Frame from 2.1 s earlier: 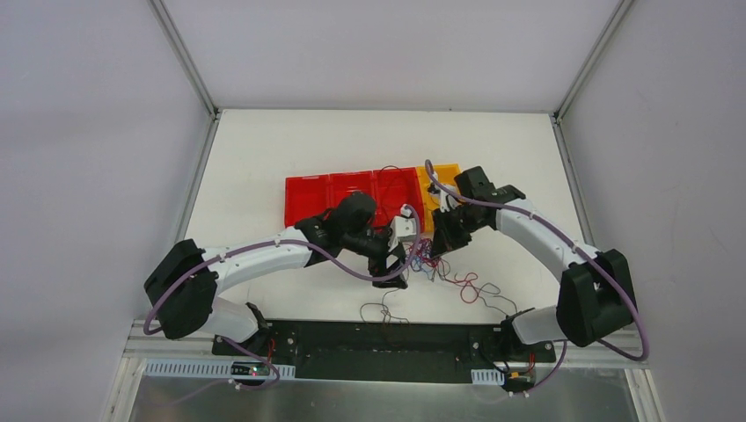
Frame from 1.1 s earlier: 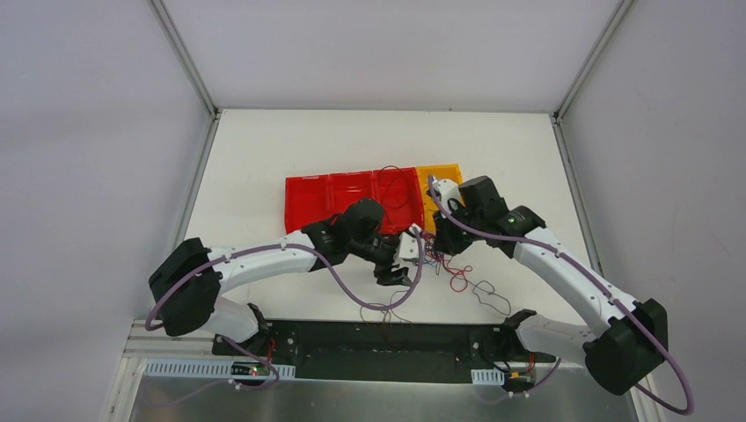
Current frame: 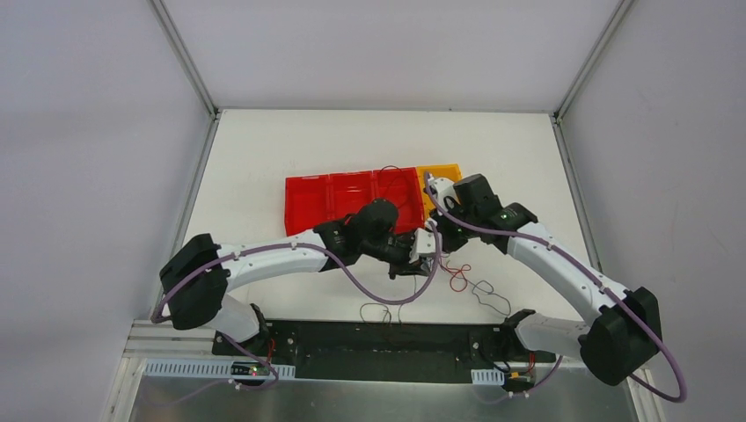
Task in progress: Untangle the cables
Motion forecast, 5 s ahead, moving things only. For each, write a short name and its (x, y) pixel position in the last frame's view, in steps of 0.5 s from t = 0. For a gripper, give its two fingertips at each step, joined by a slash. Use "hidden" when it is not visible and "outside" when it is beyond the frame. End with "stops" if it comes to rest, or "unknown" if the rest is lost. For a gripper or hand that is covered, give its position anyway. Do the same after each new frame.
red and blue cable tangle: (445, 265) (440, 259) (427, 254) (431, 250) (450, 252) (452, 256) (452, 255) (452, 251) (451, 247) stops
thin dark cable: (390, 305) (405, 301) (421, 288) (414, 281) (391, 293) (392, 296) (382, 276) (342, 212) (313, 182) (307, 199) (307, 210)
thin brown cable: (455, 275) (446, 265) (427, 254) (427, 253) (443, 253) (446, 256) (450, 255) (456, 249) (458, 246) stops
thin dark blue cable: hidden hidden (426, 257) (430, 253) (450, 254) (451, 259) (451, 258) (450, 253) (449, 250) stops
robot's left gripper: (432, 274)/(432, 274) (456, 251)/(456, 252) (466, 220)/(466, 221) (424, 179)/(425, 180) (385, 269)/(384, 290) (397, 287)/(394, 320) (386, 295)/(386, 296) (338, 183)/(338, 184) (309, 162)/(309, 162) (297, 187)/(298, 187) (294, 193)/(307, 201)
robot's right gripper: (432, 245)/(432, 245) (421, 249)/(426, 247) (426, 249)/(427, 249) (448, 248)/(448, 248) (469, 253)/(469, 253) (469, 256)/(469, 256) (470, 255)/(470, 255) (468, 245)/(468, 245) (466, 238)/(466, 238) stops

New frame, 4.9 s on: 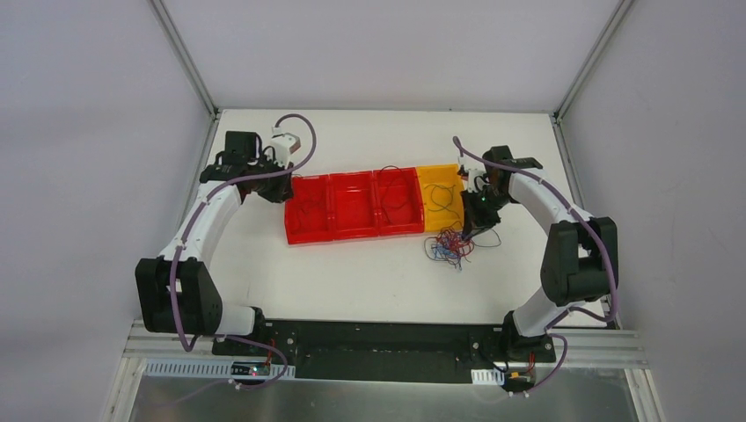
red and blue cable tangle: (450, 247) (431, 246) (401, 256) (402, 265) (404, 265) (405, 266) (405, 265) (412, 263) (432, 260) (426, 260) (400, 264)
thin brown cable: (458, 245) (445, 243) (407, 253) (399, 264) (400, 264) (401, 265) (400, 264) (405, 262) (430, 258) (426, 257) (401, 259)
thin dark blue cable: (448, 249) (428, 248) (399, 257) (401, 266) (403, 267) (403, 267) (404, 267) (411, 266) (431, 262) (426, 261) (404, 260)
robot's left gripper: (292, 193)/(294, 194) (299, 189)/(320, 205) (363, 245)/(374, 258) (371, 251)/(382, 259) (384, 255)/(391, 266) (395, 251)/(403, 259) (400, 259)/(405, 263) (391, 239)/(391, 240) (348, 164)/(348, 164) (343, 198)/(354, 216) (379, 228)/(383, 252)
robot's right gripper: (465, 237)/(465, 237) (429, 238)/(429, 238) (408, 245)/(408, 245) (417, 263)/(417, 263) (417, 263)/(417, 263) (419, 264)/(419, 264) (419, 263)/(419, 263) (435, 254)/(435, 254) (470, 258)/(470, 258) (441, 239)/(441, 239) (413, 245)/(413, 245)

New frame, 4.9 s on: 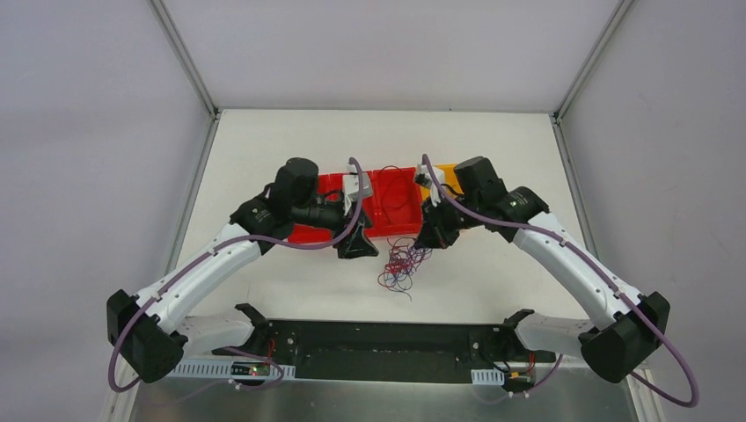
red and blue cable tangle: (401, 263) (393, 267) (389, 279) (387, 259) (390, 251) (395, 259) (419, 274) (430, 271) (427, 256) stops
thin brown cable: (402, 259) (394, 260) (395, 259) (391, 238) (392, 227) (395, 216) (387, 149) (338, 120) (358, 249) (376, 277) (380, 282)
thin dark blue cable: (404, 260) (397, 262) (394, 273) (389, 259) (391, 253) (397, 264) (420, 275) (429, 271) (427, 260) stops
robot's left gripper: (375, 226)/(380, 251) (392, 251)/(393, 254) (400, 229)/(400, 229) (391, 183)/(391, 184) (395, 179)/(395, 179) (393, 151)/(393, 152) (350, 47)/(350, 47) (305, 57)/(305, 58) (308, 221)/(323, 240) (370, 207)/(373, 227) (399, 228)/(396, 244)
robot's right gripper: (416, 245)/(416, 245) (407, 245)/(407, 245) (411, 235)/(413, 234) (421, 233)/(439, 226) (402, 223)/(420, 202) (377, 243)/(383, 236) (401, 270)/(407, 261) (411, 264)/(411, 264) (409, 253)/(409, 253) (403, 247)/(403, 247) (398, 248)/(398, 248)

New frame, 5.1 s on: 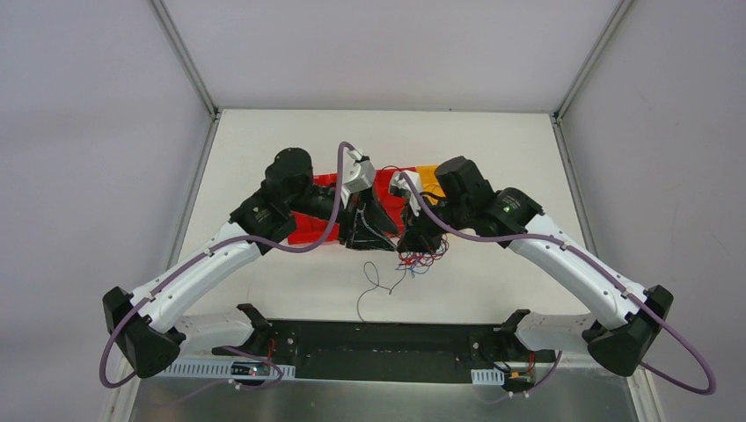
red and blue cable tangle: (422, 253) (421, 253) (422, 269) (423, 290) stops
thin brown cable: (380, 282) (379, 283) (385, 270) (373, 231) (330, 175) (309, 165) (303, 164) (309, 205) (310, 212) stops
thin dark blue cable: (423, 255) (422, 255) (424, 265) (425, 277) (425, 277) (425, 277) (425, 277) (425, 277) (425, 277) (425, 277) (421, 272)
robot's left gripper: (401, 232)/(398, 245) (404, 237)/(404, 238) (405, 193)/(405, 194) (370, 128)/(371, 129) (321, 108)/(322, 109) (295, 68)/(295, 68) (289, 96)/(290, 96) (311, 185)/(312, 185) (317, 211)/(320, 212) (302, 185)/(324, 205) (311, 204)/(329, 223)
robot's right gripper: (398, 248)/(398, 248) (397, 247)/(397, 247) (395, 251)/(399, 245) (406, 246)/(419, 239) (422, 245)/(438, 236) (424, 246)/(441, 236) (428, 245)/(445, 235) (430, 246)/(447, 236) (437, 260)/(453, 249) (436, 283)/(449, 268) (447, 286)/(447, 286)

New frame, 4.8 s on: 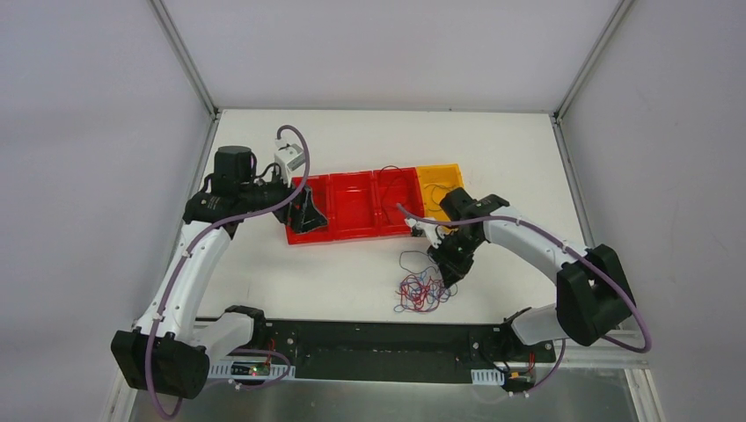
red and blue cable tangle: (423, 290) (409, 279) (397, 257) (395, 236) (382, 224) (398, 236) (377, 266) (356, 293) (349, 299) stops
thin dark blue cable: (425, 277) (412, 261) (400, 238) (400, 180) (401, 151) (403, 144) (426, 119) (465, 87) (474, 119) (448, 131) (409, 126)
robot's left gripper: (310, 200)/(329, 219) (321, 207)/(337, 228) (368, 201)/(384, 232) (375, 238)/(381, 249) (351, 206)/(371, 236) (396, 208)/(409, 227) (368, 269)/(368, 269) (337, 296)/(337, 297) (326, 302)/(326, 302) stops
robot's right gripper: (446, 285)/(446, 285) (437, 271)/(437, 271) (406, 205)/(406, 205) (406, 133)/(406, 133) (413, 103)/(413, 103) (405, 99)/(405, 99) (447, 57)/(447, 57) (492, 21)/(492, 21) (494, 58)/(494, 58) (467, 80)/(467, 80) (415, 71)/(415, 71)

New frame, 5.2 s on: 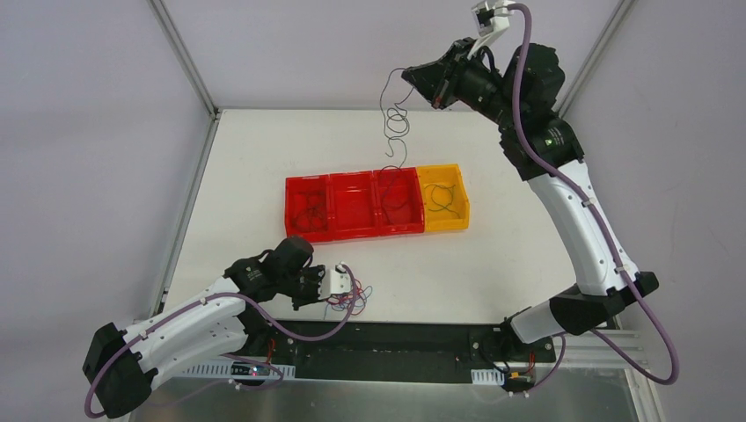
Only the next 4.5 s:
red and blue cable tangle: (349, 300) (349, 300) (349, 300) (349, 299) (355, 292) (364, 282) (371, 274) (366, 269) (372, 260) (375, 252)
thin dark blue cable: (395, 125) (376, 147) (360, 179) (355, 202) (358, 214) stops
robot's left gripper: (324, 299)/(324, 300) (324, 299)/(324, 300) (324, 299)/(324, 300) (324, 299)/(324, 300) (330, 295)/(330, 296) (364, 270)/(364, 270) (368, 267)/(368, 267) (366, 256)/(367, 256) (371, 249)/(371, 249) (377, 240)/(377, 241)
robot's right gripper: (404, 72)/(404, 72) (373, 94)/(373, 94) (353, 138)/(353, 138) (350, 174)/(350, 174) (369, 183)/(386, 177) (415, 247)/(433, 239) (375, 259)/(392, 246) (356, 257)/(366, 245) (359, 251)/(371, 229) (378, 265)/(387, 233)

